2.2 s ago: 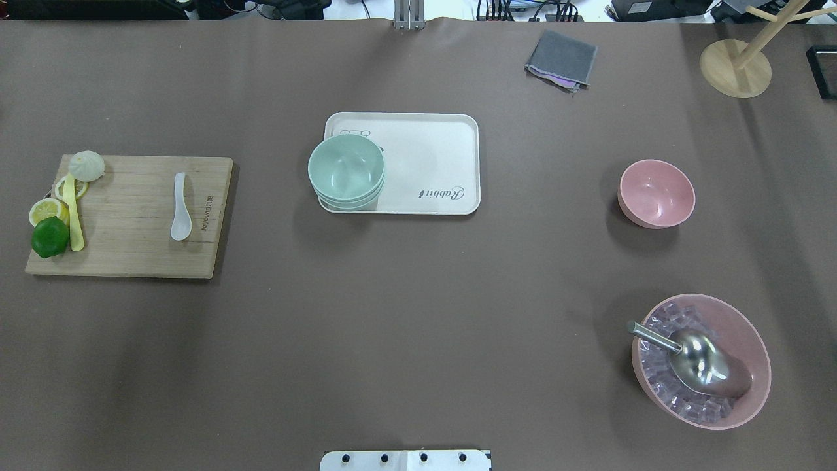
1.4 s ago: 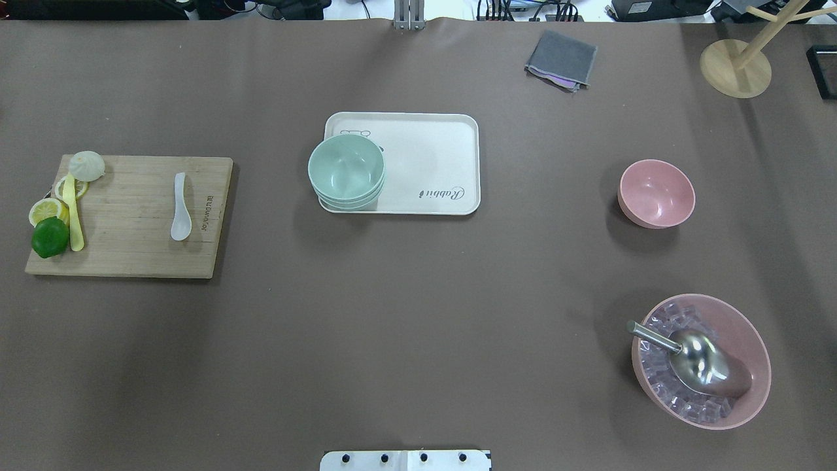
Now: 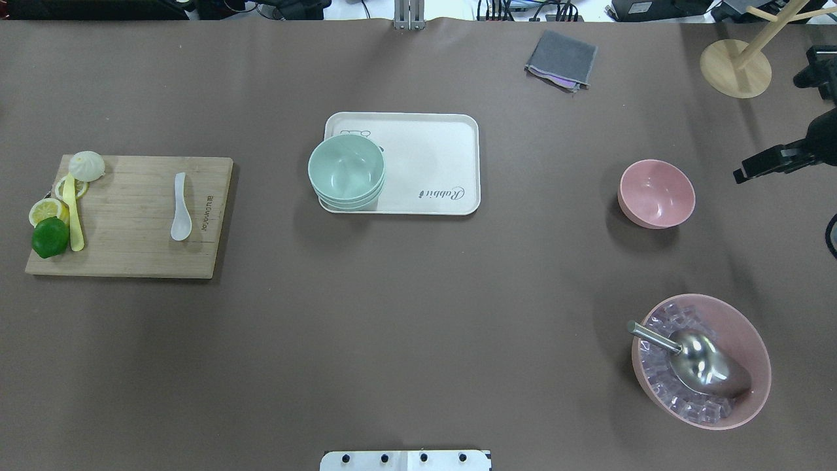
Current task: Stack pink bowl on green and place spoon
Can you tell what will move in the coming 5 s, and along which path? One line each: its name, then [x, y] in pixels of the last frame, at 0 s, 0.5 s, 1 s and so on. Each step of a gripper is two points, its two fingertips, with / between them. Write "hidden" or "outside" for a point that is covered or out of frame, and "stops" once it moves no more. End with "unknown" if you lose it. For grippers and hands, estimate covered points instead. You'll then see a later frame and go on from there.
small pink bowl: [655, 194] [655, 194] [655, 194] [655, 194] [647, 190] [611, 161] [532, 156] [443, 159] [354, 162] [337, 162] [340, 162]
robot's right gripper: [737, 176]/[781, 166] [682, 191]/[723, 187] [678, 187]/[698, 186] [678, 190]/[689, 190] [677, 188]/[680, 188] [631, 150]/[632, 150] [546, 113]/[548, 113] [442, 131]/[444, 131] [376, 153]/[377, 154] [372, 173]/[374, 174] [376, 168]/[378, 168]

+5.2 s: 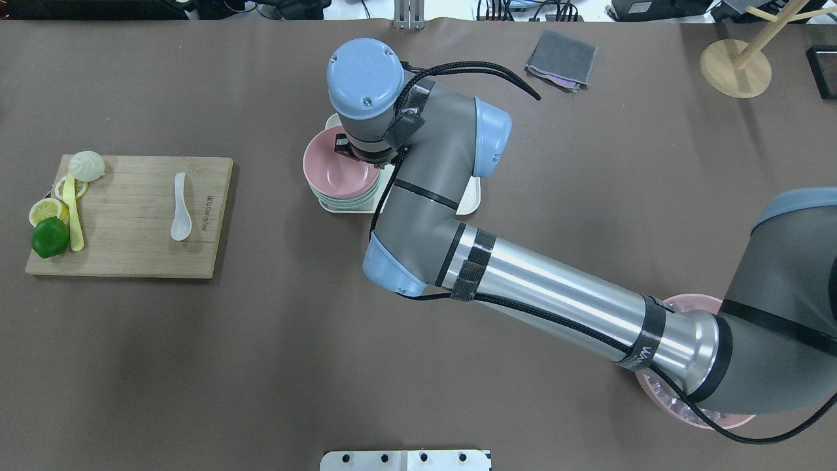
robot's left gripper: outside outside outside outside outside [41, 148]/[91, 139] [133, 169]/[178, 157] [164, 181]/[190, 175] [173, 190]/[192, 186] [171, 193]/[191, 189] [177, 194]/[189, 192]
robot's right gripper: [377, 164]/[379, 165] [376, 164]/[378, 164] [375, 164]/[377, 164] [371, 149]/[406, 153] [449, 120]/[497, 121] [579, 89]/[626, 85] [722, 124]/[770, 115] [795, 162]/outside [805, 173]/outside stops

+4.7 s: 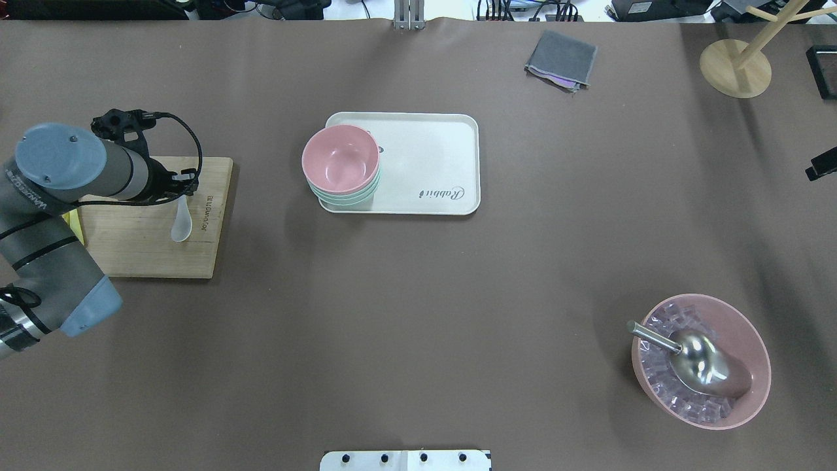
white ceramic spoon: [180, 209] [187, 208] [196, 204] [241, 175] [294, 151] [326, 153] [339, 153] stops
robot's left gripper: [173, 194]/[191, 190] [178, 194]/[189, 192] [191, 186]/[199, 184] [239, 156]/[247, 152] [300, 130]/[308, 125] [325, 139]/[333, 134] [321, 143]/[339, 133] [264, 147]/[314, 135] [113, 140]/[167, 147] outside outside
robot's right gripper: [807, 174]/outside [808, 175]/outside [810, 178]/outside [820, 193]/outside [822, 198]/outside [823, 199]/outside [823, 199]/outside [826, 202]/outside [830, 208]/outside [833, 211]/outside outside

